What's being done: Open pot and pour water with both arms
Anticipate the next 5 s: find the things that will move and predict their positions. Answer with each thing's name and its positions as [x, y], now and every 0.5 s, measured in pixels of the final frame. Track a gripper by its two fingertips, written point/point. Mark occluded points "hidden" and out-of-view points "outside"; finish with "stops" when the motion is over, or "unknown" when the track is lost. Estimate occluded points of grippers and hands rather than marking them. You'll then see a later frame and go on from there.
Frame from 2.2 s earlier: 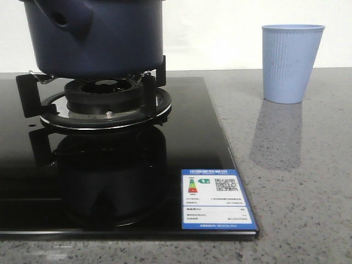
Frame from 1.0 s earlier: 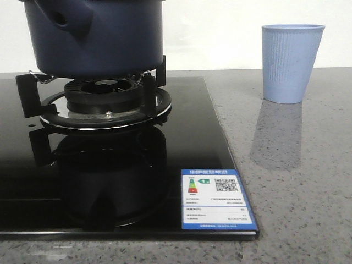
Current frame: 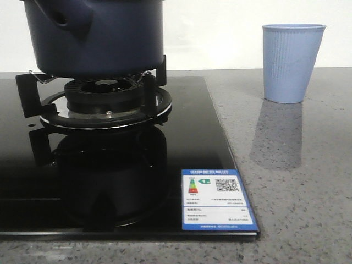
light blue ribbed cup: [291, 62] [291, 62] [291, 62] [291, 62] [291, 62] [291, 62] [291, 62] [291, 62] [291, 62] [286, 61] [276, 60]
right gripper: outside outside outside outside outside outside outside [324, 37]/[346, 37] [287, 56]/[331, 55] [267, 62]/[312, 60] [251, 66]/[300, 64]

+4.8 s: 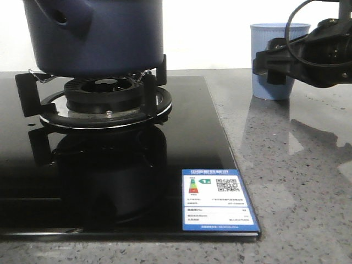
light blue ribbed cup: [278, 61] [273, 60] [268, 60] [267, 60] [262, 47] [254, 27] [246, 6] hidden hidden hidden hidden
right gripper: [255, 65]/[303, 63] [246, 67]/[296, 65] [238, 69]/[288, 66] [238, 71]/[286, 67] outside outside outside outside outside outside outside

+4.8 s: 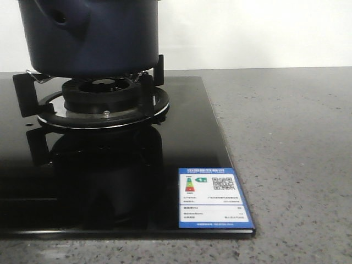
light blue ribbed cup: hidden hidden hidden [350, 19] [347, 38] [312, 43] [281, 42] [262, 48] [248, 38] [253, 27] [265, 29]
right gripper: outside outside outside [339, 5]/[351, 3] [322, 47]/[351, 44] [287, 54]/[337, 48] [257, 52]/[306, 50] [240, 57]/[287, 54] [227, 46]/[274, 43] [233, 33]/[278, 30] [246, 35]/[289, 31]

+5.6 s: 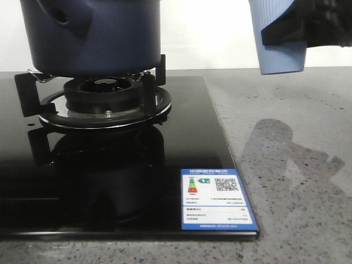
light blue ribbed cup: [279, 31] [272, 48] [273, 59] [276, 62] stops
right gripper: [263, 37]/[301, 33] [255, 56]/[290, 51] [249, 64]/[289, 60] [267, 52]/[303, 49] [299, 32]/[323, 29] [332, 12]/[343, 10] [345, 4]/[351, 2] [344, 3]/[351, 1] [344, 2]/[351, 1] outside outside

